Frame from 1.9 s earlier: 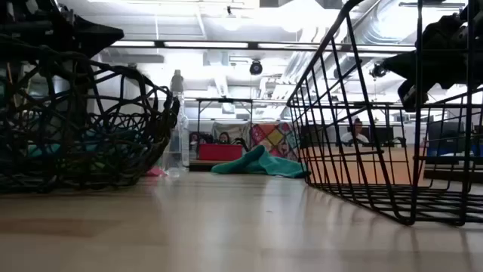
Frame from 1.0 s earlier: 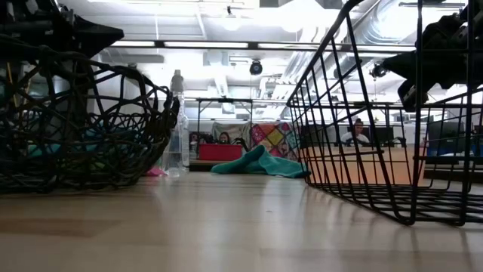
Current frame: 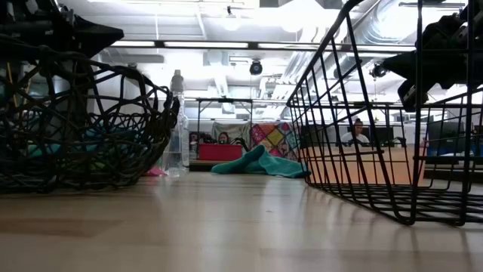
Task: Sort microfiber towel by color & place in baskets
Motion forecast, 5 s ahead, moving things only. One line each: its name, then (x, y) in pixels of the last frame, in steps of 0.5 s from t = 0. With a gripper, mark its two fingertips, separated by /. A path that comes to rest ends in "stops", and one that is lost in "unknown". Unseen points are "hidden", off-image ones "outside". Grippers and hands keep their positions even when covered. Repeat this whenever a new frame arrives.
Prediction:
robot's left gripper: (121, 18)/(121, 18) (121, 18)/(121, 18) (121, 18)/(121, 18) (121, 18)/(121, 18) (121, 18)/(121, 18) (121, 18)/(121, 18) (118, 12)/(117, 11) (132, 56)/(142, 48) (106, 113)/(121, 113) (104, 113)/(115, 117) (106, 108)/(113, 111)

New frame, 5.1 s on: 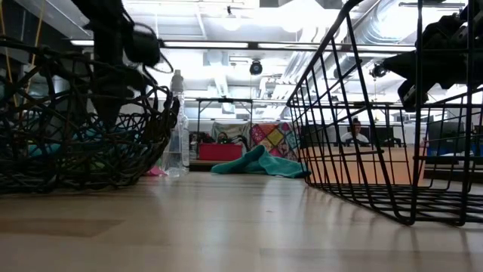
blue microfiber towel: (87, 145) (87, 148) (127, 56) (149, 14) (210, 23) (270, 32) (273, 40) (265, 47) (272, 49) (279, 51) (285, 54)
robot's left gripper: (104, 114)/(111, 118) (95, 125)/(96, 125) (133, 2)/(133, 2) outside outside outside outside outside outside outside outside
robot's right gripper: (384, 66)/(384, 66) (384, 66)/(384, 66) (384, 66)/(384, 66) (384, 66)/(384, 66) (384, 66)/(384, 66) (379, 63)/(379, 64) (382, 29)/(382, 29) outside outside outside/(284, 9) (272, 5)/(272, 7)

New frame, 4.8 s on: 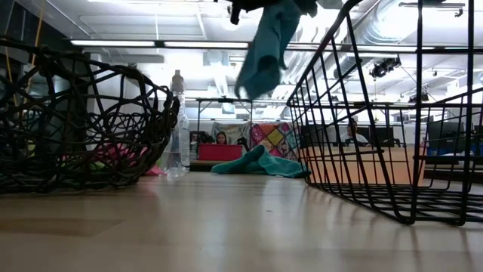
blue microfiber towel: (268, 47) (310, 65) (349, 114) (364, 146) (365, 147) (363, 155) (361, 160) stops
teal microfiber towel: (260, 164) (260, 164) (260, 164) (260, 164) (260, 164) (260, 164) (260, 164) (260, 164) (261, 165) (262, 165) (280, 145)
robot's left gripper: outside outside (247, 10)/outside outside outside outside stops
robot's right gripper: (268, 3)/(273, 15) (298, 15)/(298, 16) (347, 90)/(347, 90) (354, 134)/(358, 135) (353, 112)/(368, 114) (334, 137)/(351, 142) (322, 122)/(338, 129) (267, 103)/(281, 113) (257, 147)/(272, 146) (262, 158)/(274, 155) (259, 97)/(260, 97)

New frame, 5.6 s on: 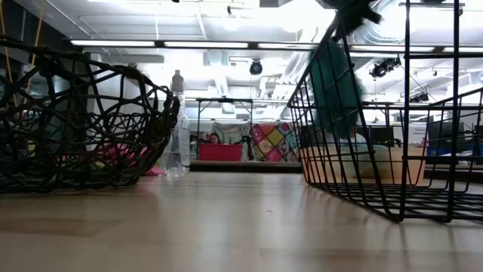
teal microfiber towel: (335, 89) (354, 128) (349, 141) (351, 144) stops
robot's right gripper: (336, 43)/(336, 43) (345, 101)/(345, 101) (363, 133)/(365, 133) (357, 106)/(375, 112) (409, 28)/(421, 59) outside outside outside outside outside outside

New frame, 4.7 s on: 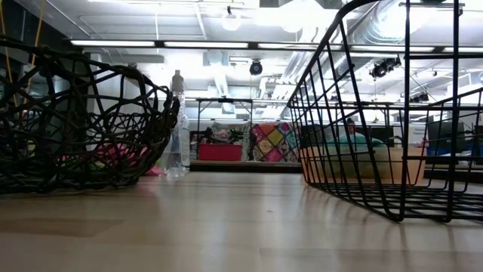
pink microfiber towel: hidden (381, 47) (412, 125) (404, 144) (396, 164) stops
pink microfiber towel: (123, 160) (123, 160) (123, 160) (123, 160) (123, 160) (123, 160) (123, 160) (118, 154) (115, 131) (160, 72) (251, 34)
robot's left gripper: outside outside outside outside (158, 33)/(170, 24) (108, 107)/(121, 107) (115, 130)/(124, 131) (114, 136)/(116, 137) (121, 84)/(121, 84) outside outside
robot's right gripper: outside outside (398, 52)/(398, 52) (384, 45)/(388, 66) outside/(345, 23) outside/(346, 26) (328, 1)/(344, 28) (329, 1)/(345, 28) (329, 1)/(344, 28) outside/(340, 21) outside

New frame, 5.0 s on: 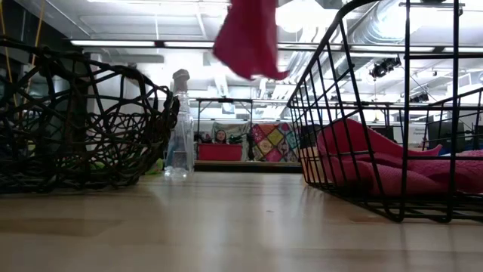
pink microfiber towel: (251, 34) (392, 23) (374, 110) (396, 140) stops
green microfiber towel: (97, 164) (97, 164) (97, 164) (97, 164) (97, 164) (97, 164) (105, 159) (113, 155) (94, 130) (68, 100) (47, 76)
clear spray bottle: (180, 127) (180, 127) (180, 127) (180, 127) (180, 127) (181, 127) (186, 127) (190, 127) stops
robot's left gripper: outside outside outside outside (141, 71)/(160, 58) (127, 124)/(146, 124) (116, 154)/(136, 157) (130, 139)/(131, 139) (138, 5)/(138, 5) outside (21, 17)/(21, 15)
robot's right gripper: outside outside outside outside outside/(353, 1) outside/(350, 5) stops

